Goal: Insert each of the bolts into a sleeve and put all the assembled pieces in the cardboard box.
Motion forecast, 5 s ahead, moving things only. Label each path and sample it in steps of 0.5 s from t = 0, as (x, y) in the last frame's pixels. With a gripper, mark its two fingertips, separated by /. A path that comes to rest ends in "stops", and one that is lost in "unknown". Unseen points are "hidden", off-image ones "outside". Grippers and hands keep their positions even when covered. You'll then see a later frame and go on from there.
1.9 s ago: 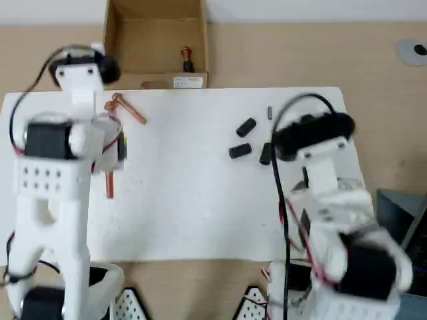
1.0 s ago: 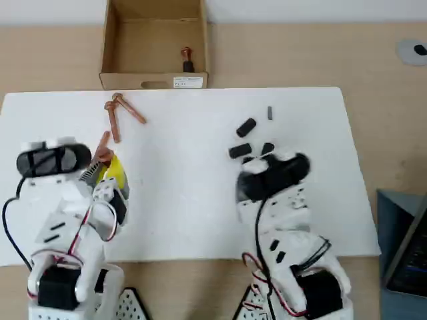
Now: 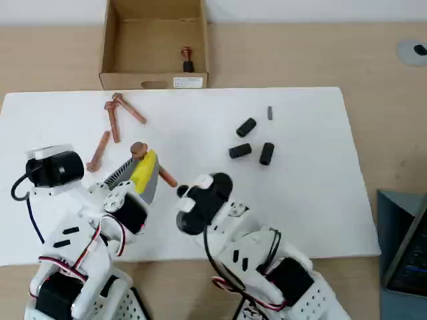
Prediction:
copper bolt: (154, 165) (160, 169) (166, 175) (172, 183) (179, 191) (185, 191) hidden hidden hidden hidden hidden
left gripper: (136, 157)/(151, 151) (142, 160)/(157, 154) (148, 165)/(166, 160) (155, 171)/(176, 170) (161, 178)/(186, 179) (140, 174)/(165, 173) (113, 177)/(132, 175) (96, 193)/(106, 191) (92, 195)/(101, 193) stops
right gripper: (180, 199)/(193, 188) (178, 201)/(191, 189) (178, 202)/(191, 190) (179, 202)/(192, 191) (180, 203)/(193, 192) (182, 199)/(195, 187) (194, 167)/(207, 157) (214, 113)/(228, 107) (195, 80)/(208, 74) (170, 60)/(181, 55) (163, 68)/(177, 60)

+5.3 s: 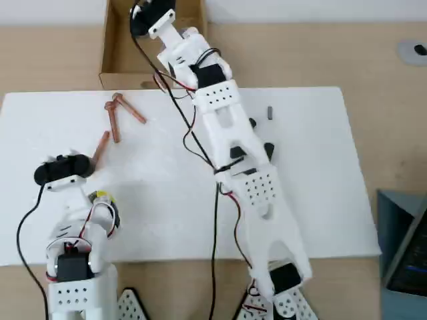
right gripper: (162, 67)/(180, 57) (163, 64)/(181, 53) (178, 68)/(195, 58) (202, 73)/(218, 61) (227, 82)/(243, 68) (240, 110)/(251, 93) (249, 146)/(253, 124) (248, 160)/(248, 138) (241, 159)/(239, 141) (242, 156)/(240, 139) (242, 153)/(241, 138)

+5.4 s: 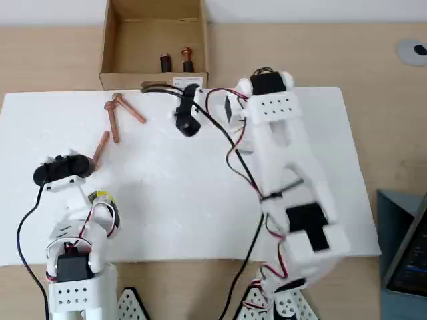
copper bolt: (113, 121) (113, 121) (113, 121) (113, 121) (113, 121) (113, 121) (118, 121) (108, 108) (118, 73) (119, 117) (118, 146)
copper bolt: (129, 108) (129, 108) (129, 108) (129, 108) (129, 108) (129, 108) (131, 108) (135, 104) stops
left gripper: (92, 194)/(101, 192) (87, 174)/(96, 172) (82, 154)/(92, 153) (85, 134)/(97, 132) (93, 121)/(108, 118) (104, 120)/(124, 116) (111, 120)/(122, 117) (102, 105)/(113, 102) (112, 69)/(123, 67) (115, 109)/(125, 108) (114, 137)/(125, 137)
right gripper: (243, 151)/(242, 137) (246, 156)/(251, 144) (250, 162)/(260, 151) (259, 163)/(270, 153) (266, 162)/(277, 153) (266, 162)/(277, 153) (266, 162)/(277, 153) (265, 167)/(276, 158) (276, 184)/(289, 175) (278, 175)/(293, 168) (264, 172)/(279, 166)

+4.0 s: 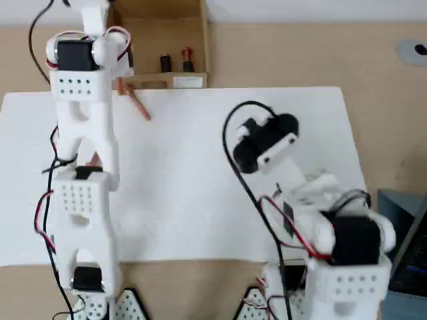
copper bolt: (118, 73) (119, 117) (118, 146) (114, 154) (115, 154) (140, 160) (156, 165) (161, 163) (165, 171) (169, 187) (178, 192)
black sleeve: hidden hidden hidden (216, 179) (197, 185) (182, 193) (180, 196) (181, 195) (181, 194) (181, 197) hidden
left gripper: (112, 69)/(123, 67) (115, 109)/(125, 108) (114, 137)/(125, 137) (109, 148)/(121, 147) (105, 148)/(119, 145) (128, 153)/(142, 149) (145, 158)/(159, 154) (150, 153)/(163, 151) (152, 162)/(167, 160) (155, 181)/(172, 177) (153, 180)/(182, 181)
right gripper: (276, 184)/(289, 175) (278, 175)/(293, 168) (264, 172)/(279, 166) (225, 180)/(239, 171) (190, 189)/(204, 177) (172, 195)/(188, 182) (169, 196)/(185, 182) (170, 195)/(185, 181) stops

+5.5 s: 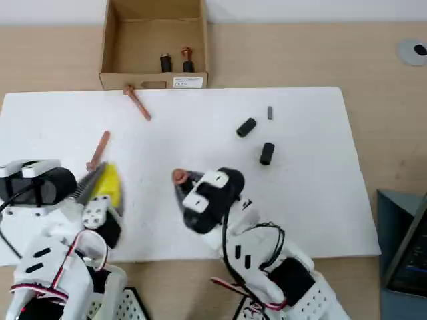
copper bolt: (166, 69) (166, 69) (166, 69) hidden hidden hidden hidden hidden hidden (181, 67) (181, 67)
black sleeve: (165, 64) (165, 64) (165, 64) (165, 64) hidden hidden hidden hidden hidden (181, 63) (181, 63)
copper bolt: (188, 186) (216, 173) hidden hidden hidden hidden (145, 67) (136, 70) stops
black sleeve: (189, 188) (216, 173) hidden hidden hidden hidden (151, 79) (142, 80) stops
left gripper: (105, 163)/(113, 165) (77, 189)/(86, 187) (83, 189)/(91, 187) stops
right gripper: (179, 190)/(193, 175) (206, 177)/(223, 165) (187, 128)/(201, 121) (169, 77)/(181, 70) (155, 68)/(167, 61) (148, 79)/(162, 71) (146, 80)/(170, 65) (153, 80)/(177, 63) (171, 76)/(193, 59) (197, 75)/(217, 59) (237, 93)/(259, 82)

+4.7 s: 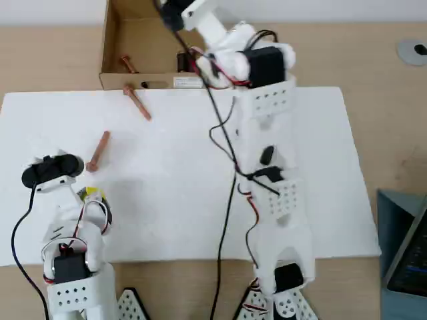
left gripper: (83, 189)/(91, 187) (83, 189)/(91, 187) (83, 189)/(91, 187) (83, 189)/(91, 187) (83, 189)/(91, 187) (83, 189)/(91, 187) (81, 183)/(89, 181) (78, 177)/(87, 174) (76, 171)/(85, 168) (86, 149)/(98, 143) (95, 128)/(110, 118)
right gripper: (208, 75)/(228, 59) (256, 105)/(279, 97) (265, 137)/(288, 136) (264, 143)/(285, 144) (262, 150)/(282, 151) (261, 157)/(278, 159) (275, 154)/(292, 156) (290, 151)/(305, 152) (304, 148)/(319, 149) (307, 157)/(322, 159) (310, 167)/(325, 169)

